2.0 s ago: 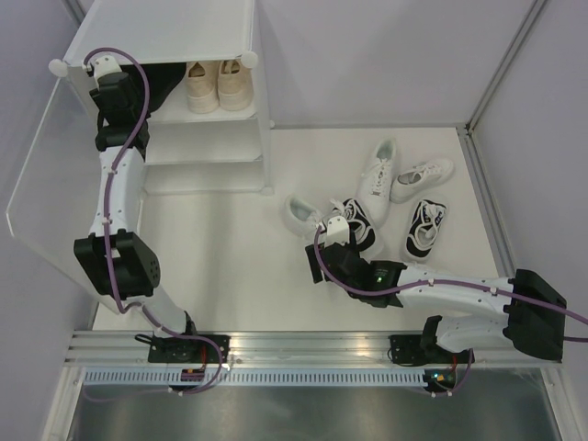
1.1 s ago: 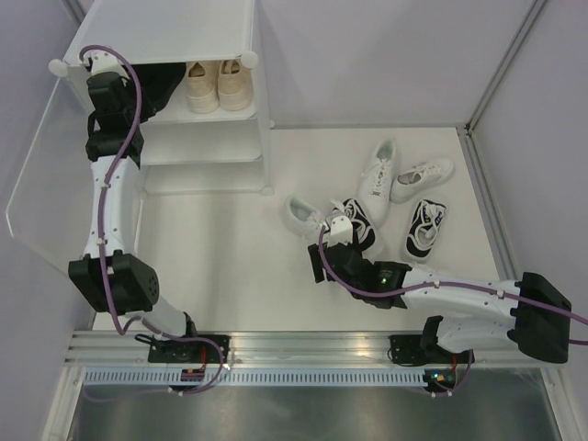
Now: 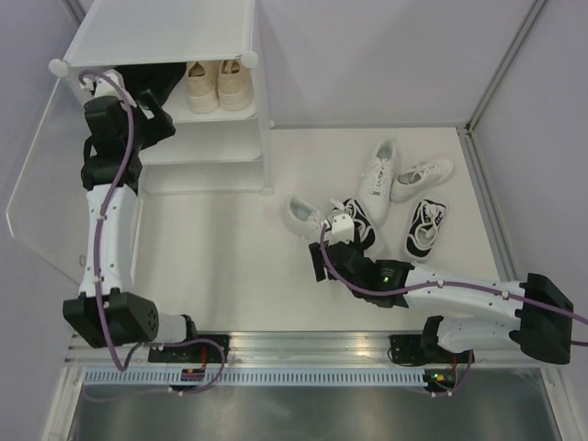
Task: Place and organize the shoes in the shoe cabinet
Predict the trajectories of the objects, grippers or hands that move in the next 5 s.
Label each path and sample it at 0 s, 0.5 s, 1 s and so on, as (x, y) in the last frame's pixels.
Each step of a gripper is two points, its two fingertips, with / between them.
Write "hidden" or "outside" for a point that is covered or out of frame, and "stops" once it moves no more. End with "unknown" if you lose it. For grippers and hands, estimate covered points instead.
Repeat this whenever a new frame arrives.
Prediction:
black and white sneaker: (424, 229) (424, 229) (424, 229) (424, 229) (424, 229) (424, 229) (424, 229) (424, 229) (422, 228) (403, 227) (344, 231)
robot's left gripper: (139, 129)/(170, 117) (212, 203)/(240, 205) (219, 242)/(246, 243) (214, 240)/(242, 241) (211, 239)/(240, 240) (211, 240)/(240, 240) (211, 240)/(240, 240) (211, 240)/(240, 241) (211, 240)/(240, 241) (209, 240)/(238, 240) (203, 239)/(233, 236)
robot's right gripper: (315, 259)/(340, 249) (344, 233)/(374, 231) (375, 219)/(405, 223) (357, 221)/(385, 220) (362, 226)/(390, 225) (411, 228)/(434, 240) (410, 238)/(429, 248) (424, 226)/(443, 239) (424, 238)/(432, 245) (438, 230)/(438, 230) (357, 207)/(357, 207)

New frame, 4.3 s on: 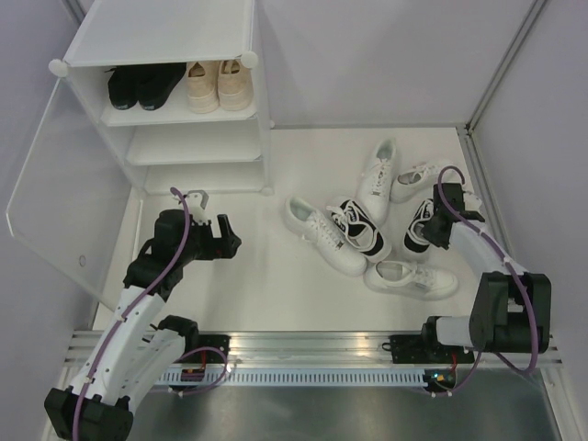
black and white sneaker: (422, 226) (363, 230) (304, 233) (245, 237) (243, 237) (243, 237) (244, 238) (237, 239) (192, 188) (162, 153) (162, 144)
robot's left gripper: (210, 240)/(239, 240) (205, 239)/(235, 238) (185, 239)/(215, 230) (183, 241)/(213, 230) (215, 255)/(243, 246) (221, 262)/(244, 253) (235, 262)/(241, 259) (221, 257)/(221, 257) (163, 203)/(163, 203) (148, 166)/(148, 166) (148, 157)/(148, 157)
robot's right gripper: (432, 239)/(432, 239) (405, 200)/(405, 200) (286, 238)/(286, 238) (253, 245)/(262, 246) (261, 226)/(289, 226) (321, 239)/(354, 239) (326, 244)/(358, 243) (325, 245)/(357, 242) (328, 245)/(359, 242) (327, 246)/(359, 243) (329, 250)/(360, 245)

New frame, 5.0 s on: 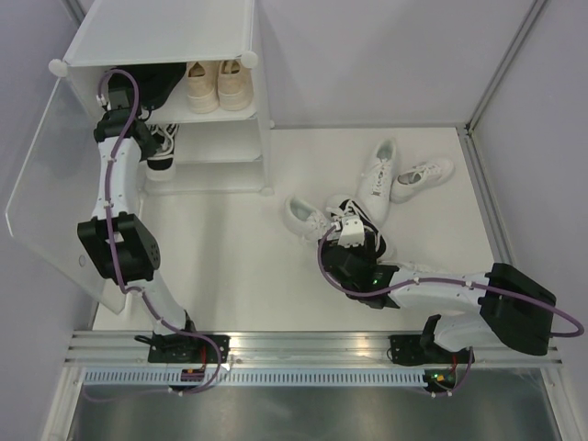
black and white sneaker: (162, 144) (160, 144) (159, 144) (157, 142) (156, 137) hidden hidden hidden hidden (145, 131) (145, 131)
robot's left gripper: (147, 156)/(148, 156) (130, 152)/(150, 140) (152, 172)/(177, 159) (151, 179)/(173, 167) (151, 169)/(169, 159) (147, 159)/(164, 149) (145, 154)/(158, 145) (138, 157)/(155, 143) (130, 154)/(158, 142) (140, 153)/(168, 148) (141, 150)/(165, 145)

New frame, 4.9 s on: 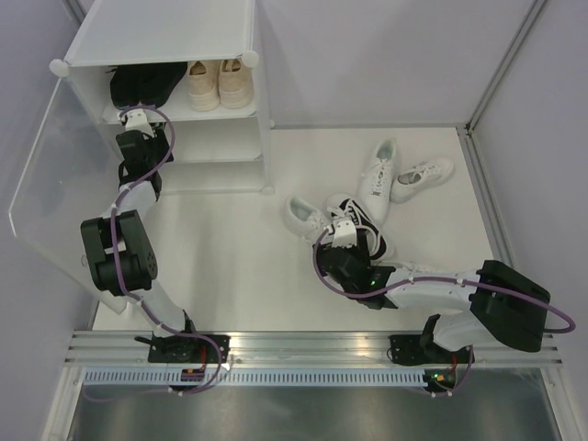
robot's left gripper: (141, 150)/(165, 145) (136, 150)/(160, 144) (131, 147)/(158, 138) (131, 160)/(158, 150) (137, 159)/(152, 152) (131, 157)/(154, 146) (143, 167)/(173, 153) (173, 216)/(202, 206) (187, 229)/(217, 224) stops
robot's right gripper: (323, 255)/(351, 247) (322, 254)/(351, 246) (322, 254)/(350, 246) (322, 255)/(350, 246) (322, 256)/(349, 246) (322, 256)/(349, 246) (321, 250)/(350, 241) (364, 225)/(391, 224) (362, 228)/(386, 225) (366, 241)/(391, 237) (385, 237)/(387, 236)

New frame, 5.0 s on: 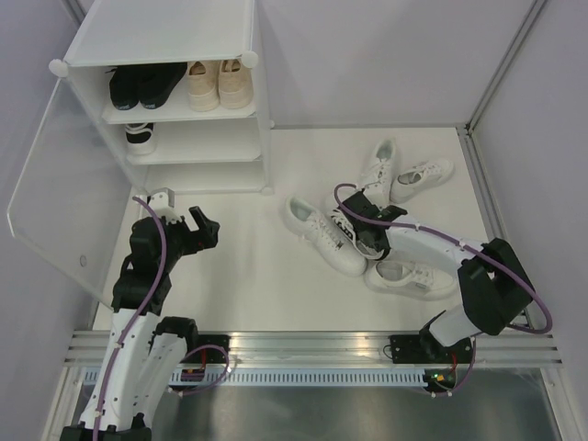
black and white sneaker: (356, 227) (317, 201) (269, 208) (245, 223) (244, 228) (244, 228) (244, 228) (244, 228) (211, 195) (187, 165) (181, 149)
robot's left gripper: (187, 230)/(217, 224) (185, 230)/(215, 223) (178, 232)/(208, 223) (177, 231)/(208, 223) (196, 238)/(223, 228) (221, 241)/(245, 231) (229, 246)/(245, 239) (236, 248)/(236, 248) (199, 214)/(199, 214) (167, 183)/(167, 183) (162, 165)/(162, 165)
robot's right gripper: (383, 238)/(389, 237) (366, 210)/(366, 210) (293, 238)/(293, 238) (260, 239)/(263, 239) (258, 230)/(288, 228) (312, 236)/(343, 229) (314, 230)/(345, 223) (314, 233)/(344, 226) stops

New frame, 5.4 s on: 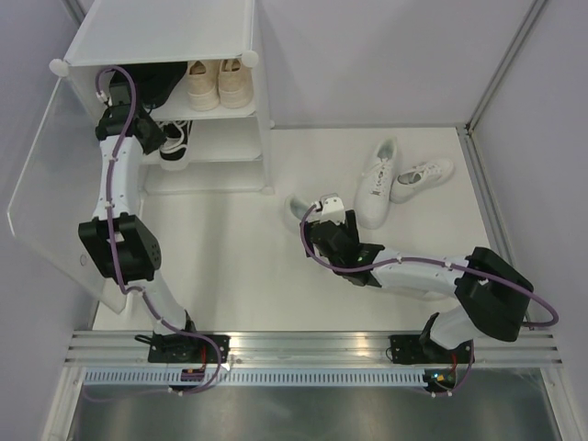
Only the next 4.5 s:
black and white sneaker: (177, 137) (176, 137) (175, 136) (175, 131) (172, 128) stops
robot's left gripper: (158, 146)/(162, 143) (147, 158)/(173, 141) (156, 164)/(182, 156) (162, 157)/(179, 153) (160, 147)/(177, 143) (162, 148)/(178, 143) (164, 153)/(180, 147) (164, 148)/(179, 142) (163, 147)/(181, 140) (152, 161)/(179, 149)

